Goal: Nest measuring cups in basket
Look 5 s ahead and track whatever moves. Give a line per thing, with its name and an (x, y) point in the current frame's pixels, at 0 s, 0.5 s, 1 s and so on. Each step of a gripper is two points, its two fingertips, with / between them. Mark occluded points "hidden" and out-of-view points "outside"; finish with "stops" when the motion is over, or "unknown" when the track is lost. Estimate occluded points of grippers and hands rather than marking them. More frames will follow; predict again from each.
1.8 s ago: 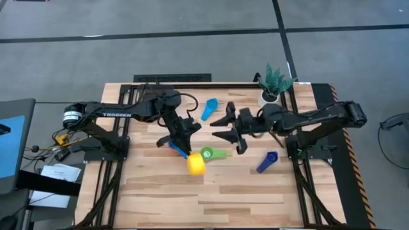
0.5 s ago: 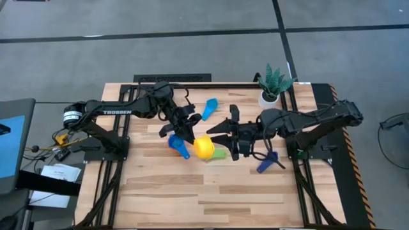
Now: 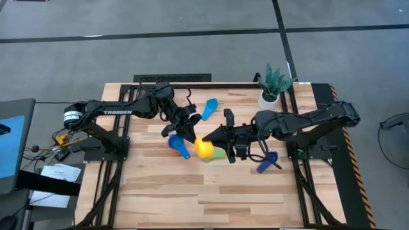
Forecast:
yellow measuring cup: (203, 148) (202, 142) (198, 125) (178, 129) (173, 134) (176, 139) (180, 144) (181, 147) stops
robot's left gripper: (196, 141)/(196, 141) (203, 129)/(201, 131) (178, 103)/(179, 107) (159, 108)/(162, 113) (149, 98)/(152, 104) (154, 96)/(157, 102) (156, 97)/(159, 103) (156, 97)/(159, 103) (156, 97)/(159, 103) (156, 97)/(159, 103) (160, 101)/(163, 107)
robot's right gripper: (204, 144)/(203, 141) (201, 130)/(201, 129) (198, 116)/(199, 116) (177, 122)/(177, 122) (172, 128)/(172, 128) (178, 135)/(178, 135) (178, 137)/(178, 137) (179, 138)/(179, 137) (180, 140)/(180, 139) (180, 142)/(181, 136) (184, 133)/(186, 128)

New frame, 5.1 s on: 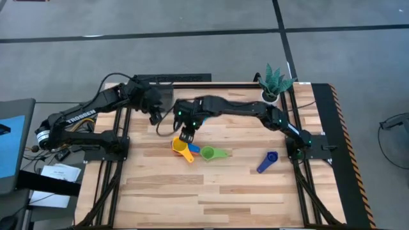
robot's left gripper: (163, 104)/(166, 109) (166, 115)/(168, 120) (175, 122)/(175, 128) (179, 131)/(178, 137) stops
robot's right gripper: (184, 136)/(186, 131) (178, 142)/(180, 139) (175, 158)/(175, 158) (173, 170)/(173, 170) (180, 163)/(180, 163) (181, 160)/(181, 159) (187, 155)/(187, 155) (191, 150)/(191, 149) (198, 146)/(198, 146) (174, 172)/(174, 172) (184, 163)/(184, 163)

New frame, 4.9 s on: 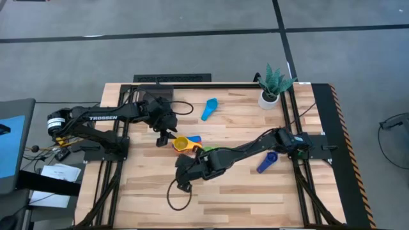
dark gray basket: (155, 98) (155, 98) (155, 98) (155, 98) (155, 98) (155, 98) (154, 99) (151, 100) (150, 106) stops
robot's left gripper: (178, 132)/(177, 138) (178, 131)/(178, 137) (178, 131)/(177, 137) (178, 130)/(178, 136) (181, 131)/(181, 137) (186, 126)/(186, 131) (187, 118)/(188, 124) (187, 123)/(188, 128) (188, 125)/(188, 130) (187, 124)/(188, 129) (183, 118)/(184, 124)
robot's right gripper: (181, 168)/(181, 167) (192, 154)/(192, 154) (191, 156)/(191, 156) (193, 150)/(193, 150) (196, 148)/(197, 148) (198, 145)/(198, 144) (197, 141)/(198, 141) (197, 138)/(197, 137) (194, 134)/(194, 134) (193, 132)/(193, 132) (198, 134)/(198, 134)

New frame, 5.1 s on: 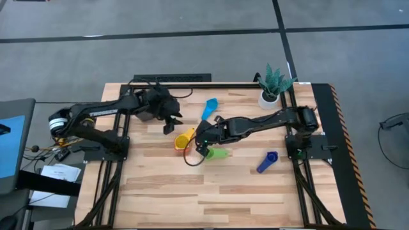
robot's left gripper: (183, 117)/(183, 123) (179, 121)/(180, 127) (176, 115)/(179, 121) (173, 97)/(177, 101) (173, 93)/(177, 97) (159, 85)/(164, 88) (160, 89)/(165, 92) (160, 89)/(165, 92) (161, 91)/(165, 95) (163, 101)/(167, 104) (159, 114)/(164, 117)
robot's right gripper: (202, 135)/(203, 134) (212, 137)/(214, 134) (191, 123)/(192, 121) (190, 121)/(190, 121) (186, 120)/(186, 119) (185, 124)/(185, 124) (185, 124)/(185, 123) (190, 129)/(190, 129) (195, 141)/(195, 141) (201, 144)/(201, 143) (207, 145)/(207, 140)

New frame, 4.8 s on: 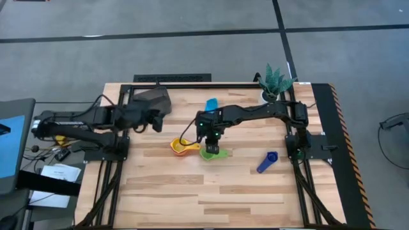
green measuring cup: (212, 153) (212, 153) (213, 154) (214, 156) (216, 155) (214, 146) (202, 138) (194, 135) (189, 135) (184, 136) (182, 138)
robot's left gripper: (161, 110)/(166, 113) (156, 115)/(161, 118) (154, 115)/(160, 118) (154, 114)/(159, 117) (154, 113)/(159, 116) (157, 115)/(162, 118) (154, 113)/(159, 116) (152, 110)/(157, 113) stops
robot's right gripper: (206, 146)/(206, 142) (205, 148)/(206, 143) (208, 149)/(209, 145) (208, 148)/(208, 146) (211, 146)/(211, 146) (209, 139)/(209, 138) (196, 128)/(196, 128) (192, 122)/(192, 122) (187, 113)/(187, 113) (177, 123)/(177, 123) (178, 138)/(178, 138)

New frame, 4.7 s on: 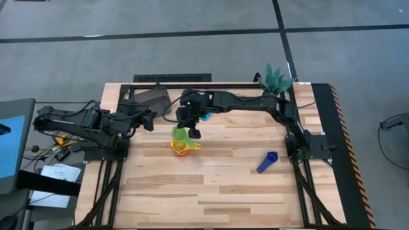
green measuring cup: (181, 136) (183, 139) (184, 143) (185, 146) stops
robot's left gripper: (152, 110)/(157, 112) (152, 109)/(156, 112) (154, 111)/(158, 113) (154, 111)/(159, 113) (154, 111)/(159, 113) (154, 111)/(159, 114) (157, 115)/(161, 118) (163, 127)/(168, 130) (164, 131)/(169, 134) (165, 134)/(169, 137) (173, 141)/(177, 146)
robot's right gripper: (177, 129)/(177, 128) (179, 141)/(179, 141) (179, 140)/(179, 140) (180, 140)/(179, 139) (179, 139)/(178, 136) (185, 135)/(185, 132) (183, 144)/(183, 143) (183, 155)/(183, 155) (185, 162)/(185, 162) (187, 166)/(187, 166) (193, 160)/(193, 159)

